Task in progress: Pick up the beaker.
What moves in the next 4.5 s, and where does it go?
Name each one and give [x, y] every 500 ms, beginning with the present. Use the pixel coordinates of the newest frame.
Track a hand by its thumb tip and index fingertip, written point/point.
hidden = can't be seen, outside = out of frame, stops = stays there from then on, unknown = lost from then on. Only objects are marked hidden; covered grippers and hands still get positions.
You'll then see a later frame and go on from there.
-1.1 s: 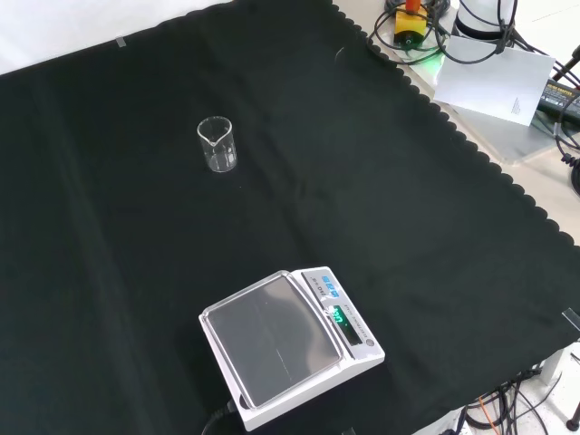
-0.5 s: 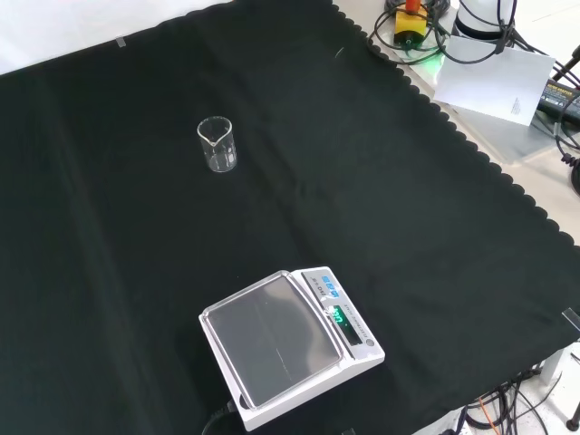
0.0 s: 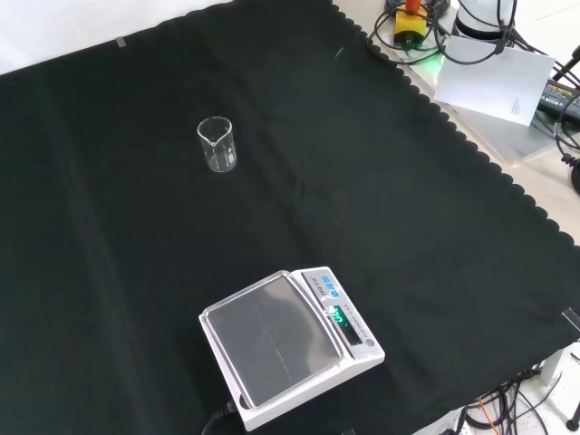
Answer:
white and black robot hand: outside outside [282, 48]/[191, 13] [264, 102]/[179, 81] [247, 129]/[169, 110] [239, 141]/[164, 125] [238, 151]/[165, 138] [236, 155]/[169, 145] [235, 152]/[179, 142] [233, 149]/[188, 139]

